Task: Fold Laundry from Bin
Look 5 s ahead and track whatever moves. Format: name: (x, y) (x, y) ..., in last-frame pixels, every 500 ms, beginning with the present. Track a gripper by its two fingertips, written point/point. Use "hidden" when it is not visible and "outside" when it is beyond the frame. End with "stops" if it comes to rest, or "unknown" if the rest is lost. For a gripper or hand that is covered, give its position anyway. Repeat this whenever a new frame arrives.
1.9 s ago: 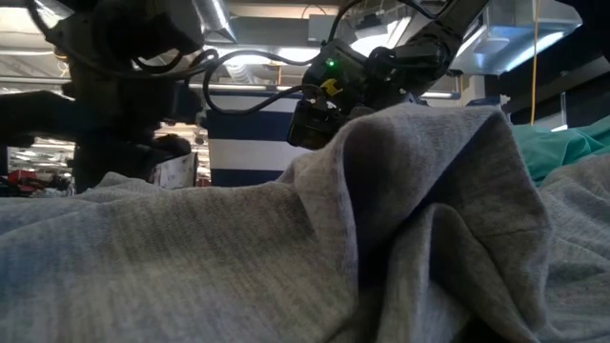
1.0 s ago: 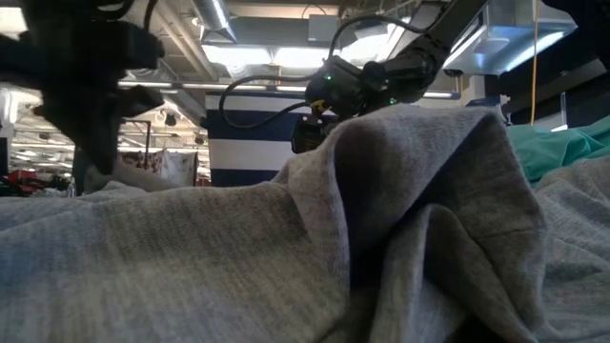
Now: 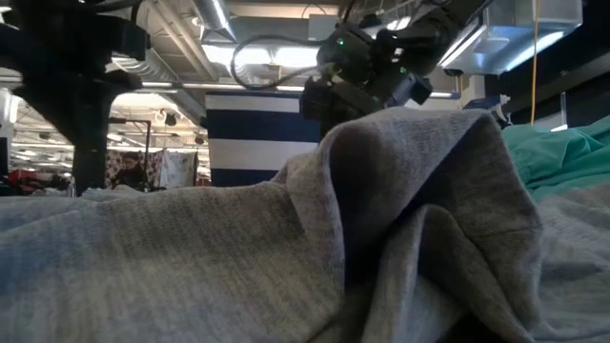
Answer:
gray shirt: (316, 244) (316, 244) (321, 242) (331, 239) (327, 246) (321, 253) stops
robot's left gripper: (98, 154)/(84, 155) (147, 185)/(141, 188) (145, 217)/(144, 219) (135, 216)/(136, 217) (167, 165)/(168, 166) (160, 113)/(160, 113) outside outside outside outside outside
robot's right gripper: (300, 180)/(300, 180) (288, 137)/(287, 139) (354, 223)/(354, 223) (479, 304)/(478, 304) (376, 260)/(376, 260) (353, 138)/(353, 138) (376, 99)/(375, 99) (348, 111)/(348, 111) (334, 119)/(333, 119) (330, 120)/(330, 120) (479, 147)/(462, 153)

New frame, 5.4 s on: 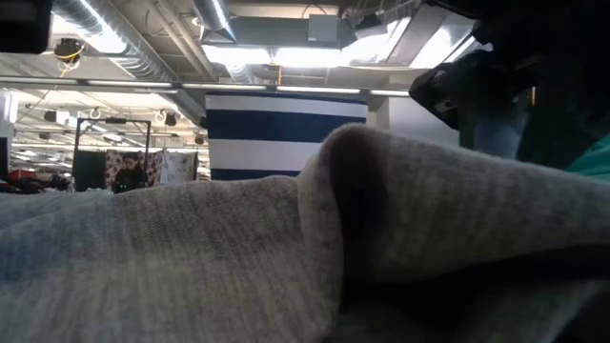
gray shirt: (320, 253) (316, 253) (296, 240) (291, 224) (341, 223) (390, 222) (419, 221) stops
robot's left gripper: outside outside (21, 108)/(18, 109) (174, 54)/(174, 54) (296, 107)/(296, 107) (342, 179)/(329, 178) (309, 155)/(284, 151) (196, 129)/(161, 127) (137, 145)/(108, 141) (172, 197)/(144, 211) (169, 196)/(136, 216)
robot's right gripper: (515, 165)/(466, 171) (482, 166)/(437, 169) (453, 166)/(417, 164) (438, 127)/(413, 125) (473, 51)/(448, 54) (482, 66)/(457, 65) (460, 66)/(440, 65) (386, 58)/(366, 65) (384, 72)/(363, 77) (374, 69)/(356, 72) (365, 71)/(350, 73)

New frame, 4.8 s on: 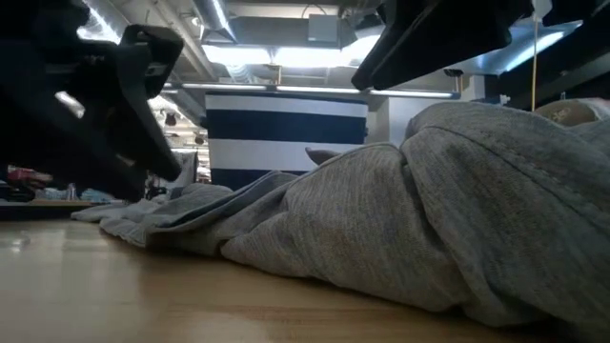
gray shirt: (419, 221) (421, 221) (422, 222) (424, 223) (424, 226) (423, 229) (415, 225) (407, 222) (408, 225) (412, 229) (415, 232)
robot's left gripper: (174, 171)/(143, 187) (185, 225)/(158, 248) (219, 186)/(215, 194) (252, 187)/(252, 187) (266, 200)/(266, 201) (218, 225)/(217, 227) (197, 114)/(196, 115) (202, 134)/(201, 135) (183, 156)/(182, 157) (192, 162)/(192, 163) (228, 144)/(225, 155)
robot's right gripper: (367, 72)/(352, 73) (366, 72)/(351, 73) (367, 73)/(352, 74) (373, 80)/(357, 80) (355, 70)/(338, 76) (401, 184)/(386, 179) (351, 141)/(350, 141) (332, 195)/(331, 195) (412, 228)/(412, 227) (437, 234)/(436, 234) (439, 235)/(438, 235)

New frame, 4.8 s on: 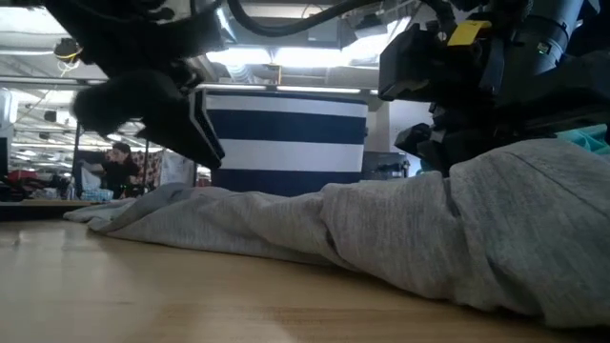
gray shirt: (415, 232) (415, 232) (415, 232) (415, 232) (415, 232) (421, 230) (415, 226) (353, 239) (291, 252) stops
robot's left gripper: (220, 157)/(216, 164) (254, 91)/(247, 89) (319, 78)/(298, 87) (377, 151)/(345, 197) (364, 181)/(324, 241) (390, 210)/(366, 275) (369, 207)/(369, 208) (130, 168)/(129, 168) (121, 178)/(121, 178) (141, 180)/(141, 180) (144, 180)/(144, 180)
robot's right gripper: (438, 234)/(437, 234) (432, 203)/(431, 203) (399, 141)/(399, 141) (384, 144)/(384, 144) (377, 91)/(377, 91) (377, 87)/(377, 87) (378, 88)/(378, 88) (405, 107)/(389, 110) (481, 226)/(405, 182) (471, 280)/(384, 209) (413, 304)/(350, 244)

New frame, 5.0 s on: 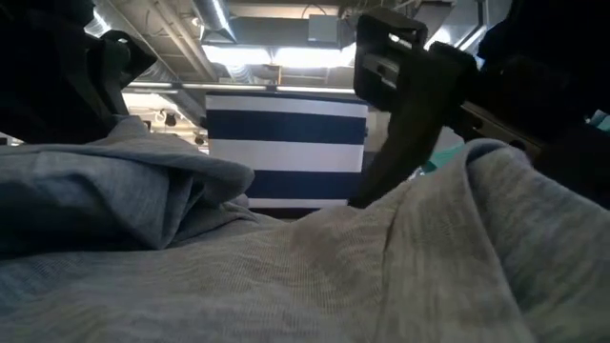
gray shirt: (294, 250) (282, 204) (244, 132) (173, 131) (145, 150) (129, 198) (110, 207) (108, 203) (104, 196) (100, 198) (95, 201)
robot's left gripper: (144, 180)/(144, 180) (93, 173)/(93, 173) outside outside (84, 68)/(84, 68) (78, 163)/(78, 163) (74, 183)/(76, 184) (78, 171)/(84, 174) (83, 140)/(90, 149) (55, 132)/(68, 147) (48, 139)/(62, 154)
robot's right gripper: (413, 304)/(350, 244) (356, 123)/(354, 122) outside outside (255, 26)/(255, 26) (188, 122)/(188, 122) (206, 180)/(207, 181) (199, 163)/(206, 165) (201, 150)/(208, 152) (223, 174)/(230, 171) (259, 199)/(261, 194)

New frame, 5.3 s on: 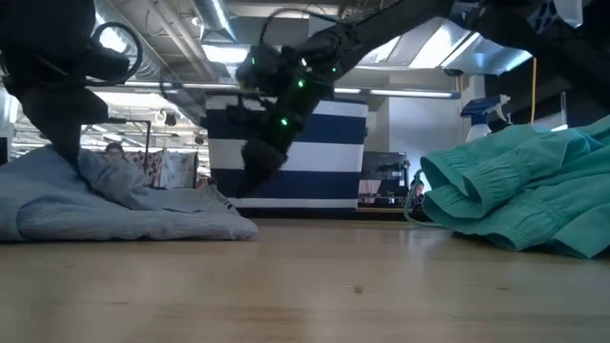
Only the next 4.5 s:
gray shirt: (95, 202) (95, 198) (98, 205) (101, 211) (102, 212) (103, 212) (103, 212) (103, 212) (106, 207) (110, 202)
robot's left gripper: (58, 142)/(69, 157) (70, 126)/(83, 144) (107, 103)/(122, 115) (65, 129)/(79, 145) (126, 147)/(114, 165) (147, 178)/(123, 199) (152, 190)/(134, 204) (144, 205)/(132, 216) (167, 156)/(167, 156) (129, 153)/(129, 153)
robot's right gripper: (240, 191)/(243, 187) (233, 166)/(235, 162) (239, 170)/(240, 168) (230, 163)/(231, 163) (254, 131)/(255, 134) (305, 87)/(305, 91) (315, 91)/(315, 95) stops

